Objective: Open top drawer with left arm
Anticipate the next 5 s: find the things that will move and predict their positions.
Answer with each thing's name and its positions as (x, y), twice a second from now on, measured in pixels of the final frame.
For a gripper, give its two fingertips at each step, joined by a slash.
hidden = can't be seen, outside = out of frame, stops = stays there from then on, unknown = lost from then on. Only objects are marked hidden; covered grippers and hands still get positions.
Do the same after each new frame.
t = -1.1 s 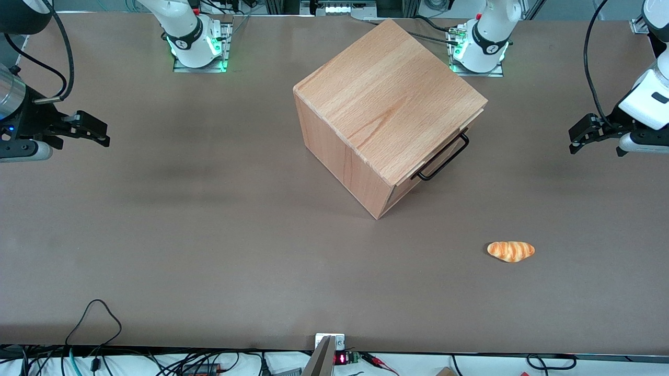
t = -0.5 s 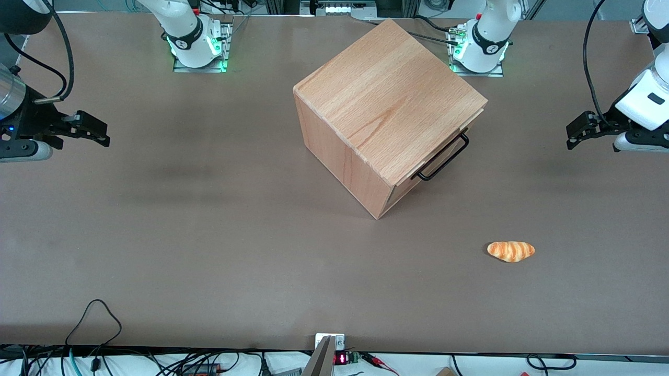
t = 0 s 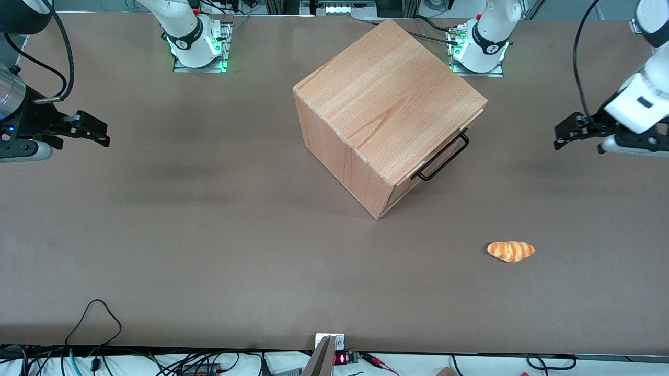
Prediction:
wooden top drawer with black handle: (397, 127) (397, 127) (397, 127) (397, 127) (397, 127) (403, 132) (413, 140) (437, 159) (461, 176) (468, 182) (469, 183)
right gripper: (556, 147)/(600, 153) (496, 158)/(531, 168) (455, 153)/(488, 174) (446, 156)/(476, 179) (444, 158)/(472, 184) (451, 161)/(477, 187) (465, 168)/(490, 194) (492, 184)/(520, 209) (518, 200)/(548, 226) (532, 203)/(567, 229) (547, 180)/(585, 200)

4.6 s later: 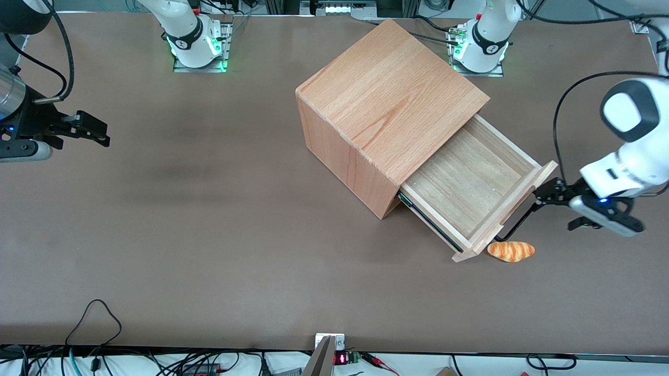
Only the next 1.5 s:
right gripper: (534, 204)/(570, 229) (550, 174)/(588, 193) (567, 142)/(609, 156) (586, 122)/(633, 127)

